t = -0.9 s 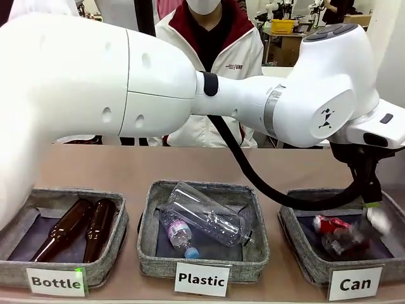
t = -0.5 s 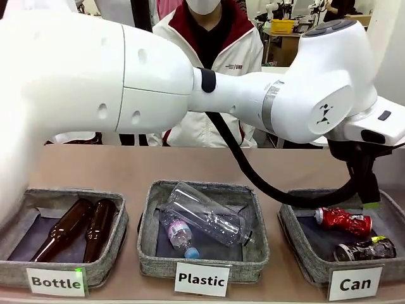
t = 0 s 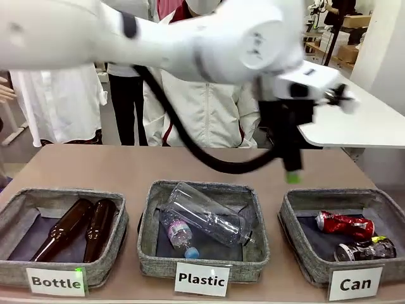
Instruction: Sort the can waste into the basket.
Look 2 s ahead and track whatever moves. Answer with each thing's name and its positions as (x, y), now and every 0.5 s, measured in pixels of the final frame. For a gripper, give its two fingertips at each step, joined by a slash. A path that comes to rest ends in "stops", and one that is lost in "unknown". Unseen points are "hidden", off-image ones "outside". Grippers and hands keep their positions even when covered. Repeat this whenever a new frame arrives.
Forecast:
robot's left gripper: (297, 183)/(288, 159) (193, 176)/(182, 161) (115, 170)/(106, 179) (95, 163)/(89, 182) (101, 163)/(93, 180)
robot's right gripper: outside (403, 167)/(400, 142) (344, 156)/(342, 122) (337, 154)/(336, 119) (337, 154)/(336, 118)

